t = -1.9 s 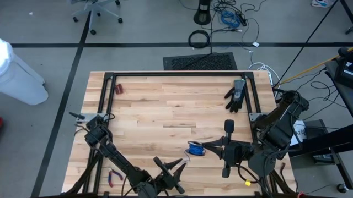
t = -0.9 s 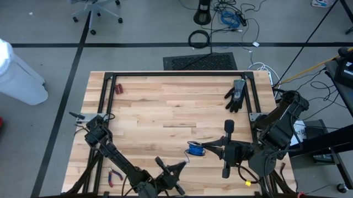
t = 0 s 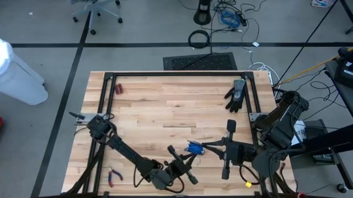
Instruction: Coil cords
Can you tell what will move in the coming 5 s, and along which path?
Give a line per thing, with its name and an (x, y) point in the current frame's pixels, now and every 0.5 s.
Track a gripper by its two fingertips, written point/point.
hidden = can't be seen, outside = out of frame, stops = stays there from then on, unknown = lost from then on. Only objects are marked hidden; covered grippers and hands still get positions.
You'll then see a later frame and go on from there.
blue wire spool: (195, 148) (199, 152) (200, 155) (193, 148) (187, 140) (189, 145) (193, 153) (199, 163) (208, 167) stops
robot's left gripper: (198, 152)/(198, 152) (182, 155)/(182, 155) (186, 143)/(186, 143) (197, 143)/(197, 143) (201, 148)/(201, 148) (200, 160)/(200, 160) (186, 164)/(186, 164) (182, 163)/(183, 163) (183, 163)/(183, 163) (187, 167)/(187, 167) (196, 163)/(196, 164)
robot's right gripper: (202, 144)/(202, 144) (205, 148)/(205, 148) (206, 152)/(206, 152) (201, 146)/(201, 146) (193, 139)/(193, 139) (196, 134)/(196, 134) (197, 141)/(197, 141) (205, 160)/(205, 160) (216, 165)/(216, 165) (215, 163)/(215, 163) (214, 167)/(214, 167)

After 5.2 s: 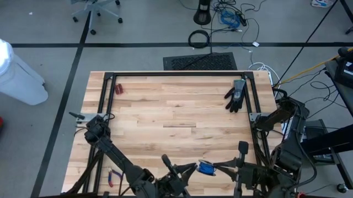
blue wire spool: (206, 168) (208, 163) (210, 163) (210, 164) (210, 164) (210, 164) (210, 164) (201, 158) (193, 151) (189, 148) (192, 156)
robot's left gripper: (196, 164)/(197, 166) (192, 168)/(194, 172) (189, 177)/(191, 181) (183, 170)/(186, 173) (189, 171)/(191, 175) (193, 170)/(195, 174) (195, 170)/(196, 171) (199, 163)/(199, 163) (207, 157)/(207, 157) (202, 167)/(202, 167) (198, 171)/(198, 171)
robot's right gripper: (213, 165)/(213, 165) (216, 161)/(216, 161) (217, 159)/(217, 159) (217, 161)/(217, 161) (217, 160)/(217, 160) (217, 160)/(217, 160) (217, 161)/(217, 161) (216, 159)/(216, 159) (204, 146)/(204, 146) (196, 147)/(196, 147) (199, 155)/(199, 155)

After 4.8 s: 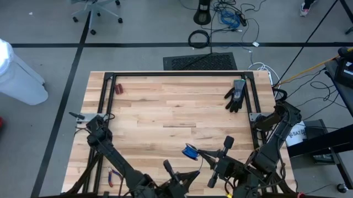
blue wire spool: (191, 152) (194, 162) (197, 168) (200, 173) (203, 178) (205, 175) stops
robot's left gripper: (199, 172)/(199, 172) (188, 165)/(189, 165) (183, 168)/(183, 168) (182, 171)/(182, 172) (180, 178)/(181, 180) (176, 179)/(180, 185) (184, 190)/outside (189, 179)/(194, 187) (190, 179)/(190, 180) (185, 172)/(185, 172) (184, 174)/(185, 175)
robot's right gripper: (198, 150)/(198, 150) (202, 161)/(202, 161) (209, 175)/(209, 175) (210, 176)/(210, 176) (210, 176)/(210, 176) (213, 172)/(213, 172) stops

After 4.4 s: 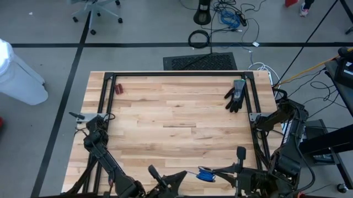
robot's left gripper: (186, 173)/(186, 173) (185, 172)/(186, 173) (187, 194)/(188, 197) (193, 184)/(196, 194) (194, 183)/(198, 193) (196, 185)/(198, 188) (189, 180)/(189, 180) (182, 177)/(182, 177) (184, 179)/(184, 179) (182, 180)/(184, 184) (184, 191)/(186, 196)

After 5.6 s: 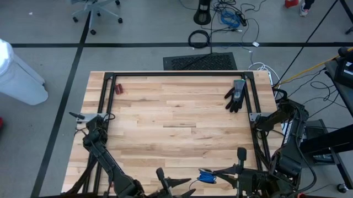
blue wire spool: (207, 176) (207, 177) (207, 177) (206, 178) (205, 176) (203, 173) (200, 169) (196, 163) (191, 155) (186, 148) (181, 139)
robot's left gripper: (191, 180)/(195, 190) (193, 177)/(196, 184) (192, 178)/(192, 179) (188, 178)/(188, 178) (188, 178)/(188, 179) (185, 183)/(187, 188) (175, 191)/(177, 197) (175, 187)/(177, 193) (173, 180)/(176, 185) (171, 184)/(174, 189) (171, 183)/(174, 189)
robot's right gripper: (214, 173)/(214, 173) (214, 174)/(214, 174) (214, 174)/(214, 174) (214, 176)/(214, 176) (214, 176)/(214, 176) (214, 176)/(214, 176) (210, 168)/(210, 168) (201, 159)/(201, 159) (199, 158)/(199, 158) (191, 148)/(191, 148) (184, 141)/(184, 141)

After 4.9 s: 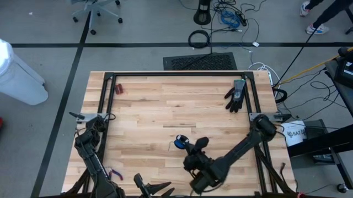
blue wire spool: (181, 142) (179, 129) (183, 115) (181, 121) (180, 123) (180, 125) (179, 129) stops
robot's left gripper: (171, 183)/(174, 189) (171, 183)/(174, 189) (171, 183)/(174, 189) (171, 183)/(174, 189) (171, 183)/(174, 188) (171, 183)/(174, 188) (171, 183)/(174, 189) (169, 184)/(172, 189) (175, 188)/(177, 192) (192, 174)/(192, 174) (203, 141)/(203, 142)
robot's right gripper: (185, 142)/(185, 142) (181, 130)/(181, 130) (183, 116)/(183, 116) (183, 121)/(183, 121) (182, 123)/(182, 123) (181, 125)/(181, 122) (182, 130)/(183, 125) (187, 136)/(189, 131) (199, 153)/(200, 150) (212, 152)/(211, 152) (223, 146)/(223, 145)

